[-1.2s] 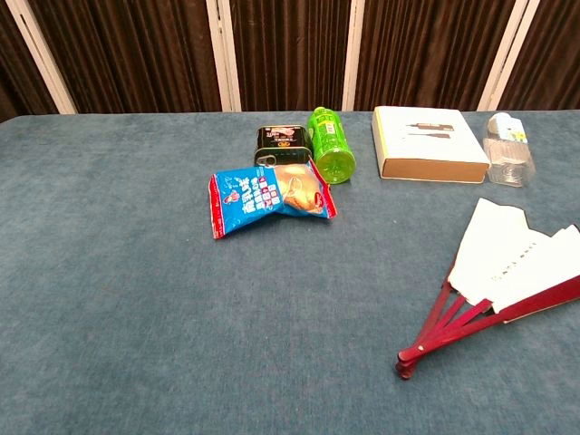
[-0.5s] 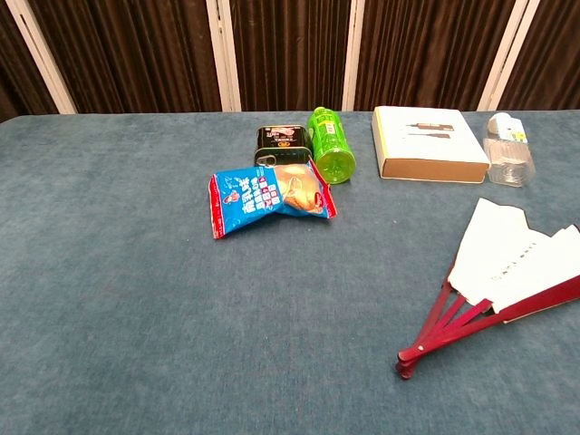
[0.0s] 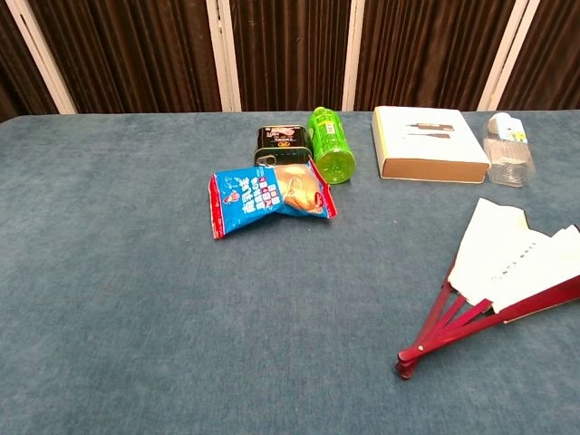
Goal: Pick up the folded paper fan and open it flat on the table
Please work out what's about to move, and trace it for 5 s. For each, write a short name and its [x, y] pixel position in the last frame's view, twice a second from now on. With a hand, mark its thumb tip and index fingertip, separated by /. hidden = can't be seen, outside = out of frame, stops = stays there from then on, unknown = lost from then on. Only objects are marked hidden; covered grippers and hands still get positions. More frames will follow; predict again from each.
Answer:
paper folding fan with red ribs: [504, 276] [504, 276] [504, 276] [504, 276] [504, 276] [503, 276] [501, 273] [499, 268] [495, 253] [478, 197] [427, 110]
right robot hand: outside outside [572, 313]/[548, 268] [551, 321]/[536, 286] [533, 314]/[529, 295] [527, 307]/[527, 296] [529, 301]/[527, 291] [528, 291]/[527, 280] [529, 263]/[527, 251] [514, 180]/[514, 169] [458, 77]/[456, 61]

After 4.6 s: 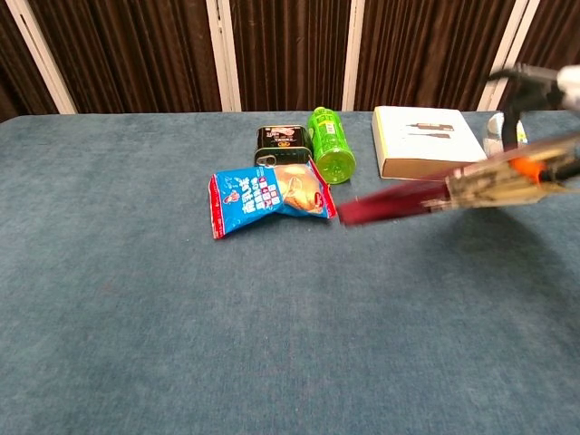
paper folding fan with red ribs: [474, 184] [415, 91] [284, 69] [173, 75] [132, 82] [131, 85] [141, 74] [174, 54] [221, 71] [242, 131] [272, 180]
right robot hand: [510, 161]/[511, 150] [444, 55]/[442, 39] [316, 12]/[314, 3] outside outside outside outside outside outside [423, 96]/[414, 69] [476, 148]/[435, 96]
left robot hand: outside outside outside [3, 228]/[14, 121] [49, 222]/[43, 140] [100, 210]/[77, 169] [89, 185]/[65, 169] [63, 160]/[38, 145] outside outside [5, 193]/[11, 90]

